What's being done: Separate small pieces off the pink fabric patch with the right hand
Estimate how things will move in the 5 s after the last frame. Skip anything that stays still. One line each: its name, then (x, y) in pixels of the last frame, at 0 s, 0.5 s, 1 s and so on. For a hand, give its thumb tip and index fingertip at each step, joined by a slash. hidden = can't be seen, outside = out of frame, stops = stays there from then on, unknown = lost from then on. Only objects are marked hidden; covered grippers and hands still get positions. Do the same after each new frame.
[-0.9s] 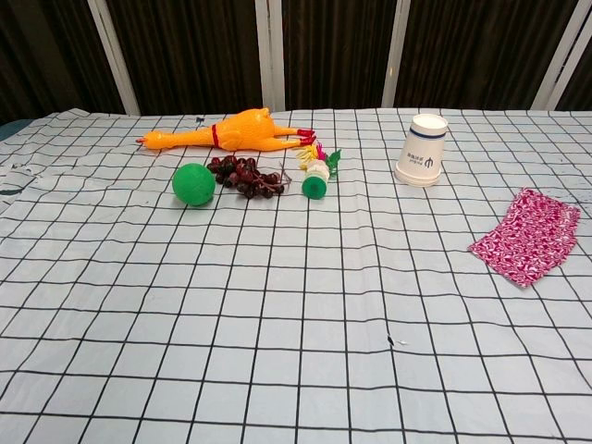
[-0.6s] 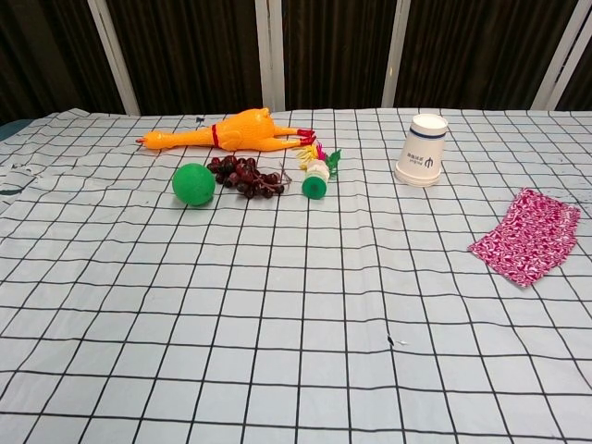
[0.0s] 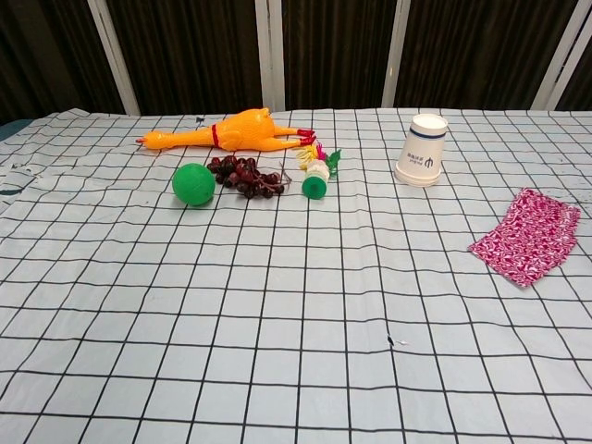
pink patterned fabric piece: (507, 260) (507, 260) (507, 260) (507, 260) (507, 260) (505, 262) (497, 269) (481, 283) (473, 290) stops
right robot hand: outside outside (590, 264)/(566, 214) (581, 282)/(515, 240) (565, 289)/(503, 251) (559, 298)/(498, 259) (551, 309)/(489, 267) (539, 316)/(474, 275) (540, 294)/(474, 251) (571, 283)/(508, 242) (572, 288)/(513, 250)

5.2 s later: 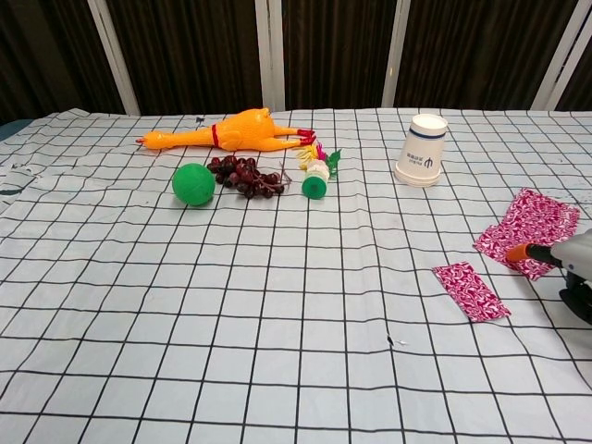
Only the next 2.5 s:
pink patterned fabric piece: (513, 253) (470, 240) (432, 226) (426, 223) stops
right robot hand: (564, 293)/(506, 256) (516, 280)/(464, 245) (474, 260)/(426, 231) (484, 238)/(438, 200) (559, 242)/(500, 169) outside

